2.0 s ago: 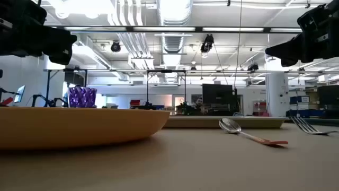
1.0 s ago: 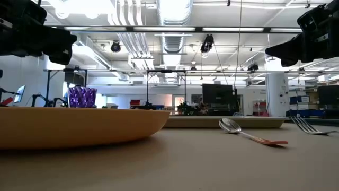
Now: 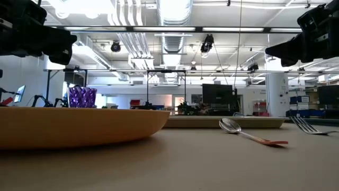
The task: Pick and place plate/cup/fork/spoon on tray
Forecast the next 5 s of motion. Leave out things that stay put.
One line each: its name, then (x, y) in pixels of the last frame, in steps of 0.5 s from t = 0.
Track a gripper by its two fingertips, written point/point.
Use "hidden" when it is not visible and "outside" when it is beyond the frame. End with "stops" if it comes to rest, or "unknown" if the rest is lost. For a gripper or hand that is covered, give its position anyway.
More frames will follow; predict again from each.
robot's left gripper: (73, 28)/(68, 25) (73, 28)/(68, 25) outside outside outside outside outside outside stops
robot's right gripper: (267, 55)/(267, 55) (261, 48)/(261, 48) (260, 35)/(260, 35) (258, 41)/(258, 41) (258, 31)/(258, 31) (253, 9)/(254, 14) outside outside outside/(250, 3) (233, 4)/(234, 9) (219, 13)/(219, 17)

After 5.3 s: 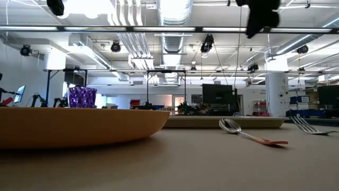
metal fork with copper handle: (322, 128) (322, 128) (322, 128) (322, 128) (322, 128) (322, 128) (323, 128) (307, 90) (278, 52) (250, 72) (244, 97)
robot's right gripper: (247, 33)/(249, 36) (303, 20)/(305, 24) outside outside outside outside outside (324, 86)/(324, 86) (264, 49)/(264, 49) (239, 70)/(239, 70) (248, 104)/(248, 104)

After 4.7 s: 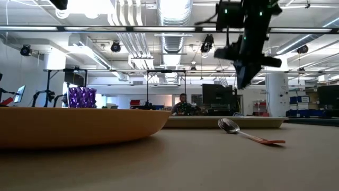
metal fork with copper handle: (241, 85) (246, 107) (247, 109) (248, 111) (250, 114) (251, 116) hidden hidden hidden hidden hidden
robot's right gripper: (240, 89)/(240, 89) (244, 108)/(245, 108) (248, 112)/(248, 112) (245, 112)/(245, 112) (251, 118)/(251, 118) (251, 122)/(251, 122) (251, 122)/(251, 122) (247, 120)/(250, 121) (224, 96)/(228, 98) (215, 61)/(218, 64) (259, 39)/(263, 46)

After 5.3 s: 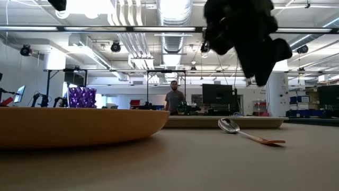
metal spoon with copper handle: (249, 133) (254, 133) (255, 133) (253, 133) (253, 133) (253, 133) (252, 133) (208, 64) (216, 81) (225, 98) (227, 113)
robot's right gripper: (248, 68)/(258, 77) (225, 123)/(243, 125) (214, 106)/(232, 108) (225, 105)/(242, 105) (236, 115)/(254, 113) (235, 130)/(252, 128) (243, 128)/(243, 128) (208, 64)/(208, 64) (215, 71)/(215, 71) (226, 101)/(226, 101) (231, 119)/(231, 119)

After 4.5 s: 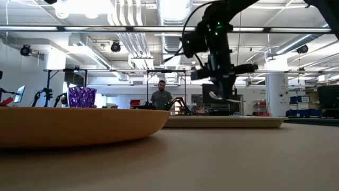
metal spoon with copper handle: (225, 98) (227, 113) (233, 116) (236, 118) hidden hidden hidden hidden hidden hidden hidden
orange plate: (71, 127) (71, 127) (71, 127) (71, 127) (71, 127) (71, 127) (71, 127) (71, 127) (71, 127) (71, 127) (58, 115)
robot's right gripper: (226, 101)/(226, 101) (231, 119)/(231, 119) (233, 121)/(233, 121) (240, 125)/(240, 125) (236, 125)/(238, 125) (220, 105)/(225, 106) (176, 46)/(180, 50) (157, 56)/(164, 63) (146, 75)/(164, 90) (150, 109)/(168, 121) (132, 94)/(132, 94)

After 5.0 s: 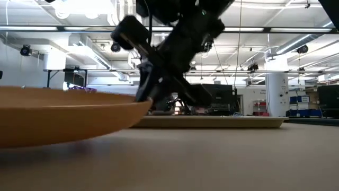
orange plate: (58, 115) (118, 59) (163, 79) (177, 95) (175, 110) (175, 114) stops
robot's left gripper: outside outside outside outside outside outside outside outside (79, 21)/(79, 18) (91, 46)/(91, 46) (91, 63)/(94, 63)
robot's right gripper: (132, 94)/(132, 94) (171, 43)/(171, 43) (192, 62)/(192, 62) (202, 82)/(202, 82) (204, 108)/(204, 108) (209, 117)/(209, 117) (210, 118)/(211, 118) (215, 108)/(219, 108) (188, 46)/(192, 50) outside outside

